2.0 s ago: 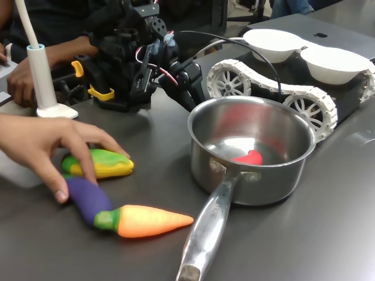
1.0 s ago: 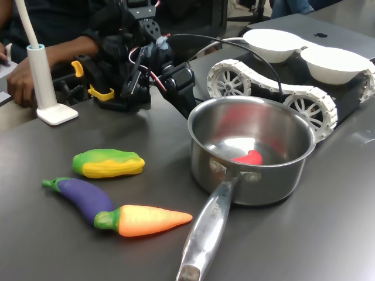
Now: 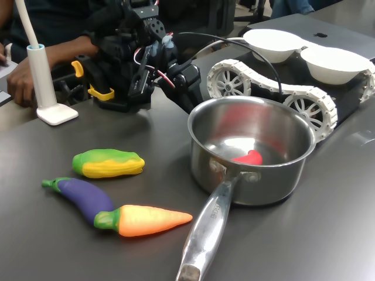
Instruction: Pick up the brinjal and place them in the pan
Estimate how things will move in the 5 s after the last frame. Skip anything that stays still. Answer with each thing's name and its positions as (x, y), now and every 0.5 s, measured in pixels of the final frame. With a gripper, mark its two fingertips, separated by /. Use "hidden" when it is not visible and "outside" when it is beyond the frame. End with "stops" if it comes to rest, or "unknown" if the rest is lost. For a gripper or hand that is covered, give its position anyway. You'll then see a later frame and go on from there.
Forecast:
black robot gripper: (196, 117)/(200, 115) (197, 117)/(202, 115) (193, 115)/(198, 114) (188, 107)/(192, 106) (182, 100)/(186, 100) (181, 92)/(184, 92) (177, 84)/(180, 84) (167, 81)/(171, 82) (155, 81)/(158, 82) (139, 91)/(142, 93) (130, 102)/(135, 103)

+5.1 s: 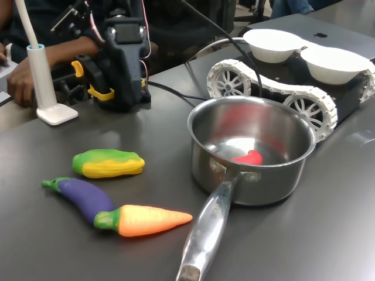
black robot gripper: (129, 104)/(134, 105) (120, 119)/(134, 119) (108, 135)/(122, 139) (95, 146)/(114, 151) (88, 151)/(115, 155) (74, 156)/(117, 156) (57, 161)/(115, 157) (52, 172)/(118, 163) (47, 187)/(118, 169) (40, 191)/(114, 171) (44, 198)/(111, 180)

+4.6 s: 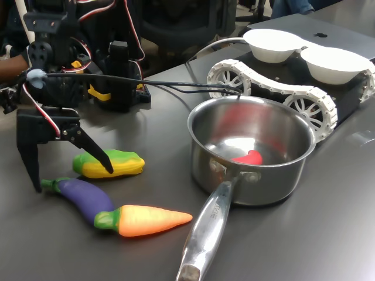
purple toy brinjal: (83, 197) (83, 198) (83, 198) (82, 200) (80, 204) (79, 207) (77, 209) (77, 210) (76, 212) (87, 208) (109, 188)
yellow and green toy corn: (108, 163) (108, 163) (108, 163) (108, 163) (108, 163) (108, 163) (108, 163) (108, 163) (108, 163) (120, 160) (140, 155)
black robot gripper: (39, 192)/(112, 173) (45, 199)/(110, 182) (51, 206)/(109, 191) (57, 213)/(107, 200) (64, 218)/(105, 206) (66, 220)/(103, 211) (60, 219)/(101, 213) (67, 220)/(99, 213) (67, 218)/(91, 211) (80, 208)/(102, 208) (103, 185)/(124, 191)

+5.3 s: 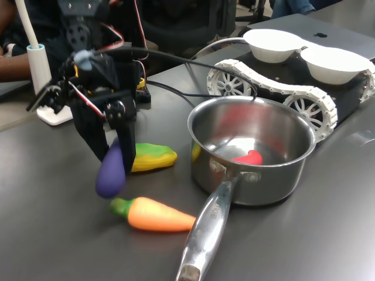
purple toy brinjal: (114, 168) (122, 130) (159, 82) (181, 64) (205, 59) (221, 71) (237, 91) (244, 96) (259, 116) (268, 150) (268, 150)
black robot gripper: (105, 166)/(128, 174) (116, 124)/(141, 134) (150, 73)/(177, 86) (171, 55)/(197, 66) (194, 55)/(222, 59) (213, 68)/(236, 69) (230, 88)/(251, 88) (238, 95)/(260, 92) (242, 97)/(276, 67) (244, 94)/(279, 41) (245, 78)/(267, 44)

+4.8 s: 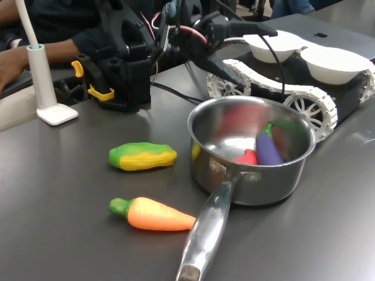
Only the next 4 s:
black robot gripper: (246, 85)/(277, 34) (244, 68)/(251, 60) (241, 58)/(246, 53) (237, 53)/(240, 49) (227, 64)/(230, 60) (214, 85)/(218, 82) (202, 105)/(207, 103) (197, 115)/(203, 113) (196, 116)/(201, 114)

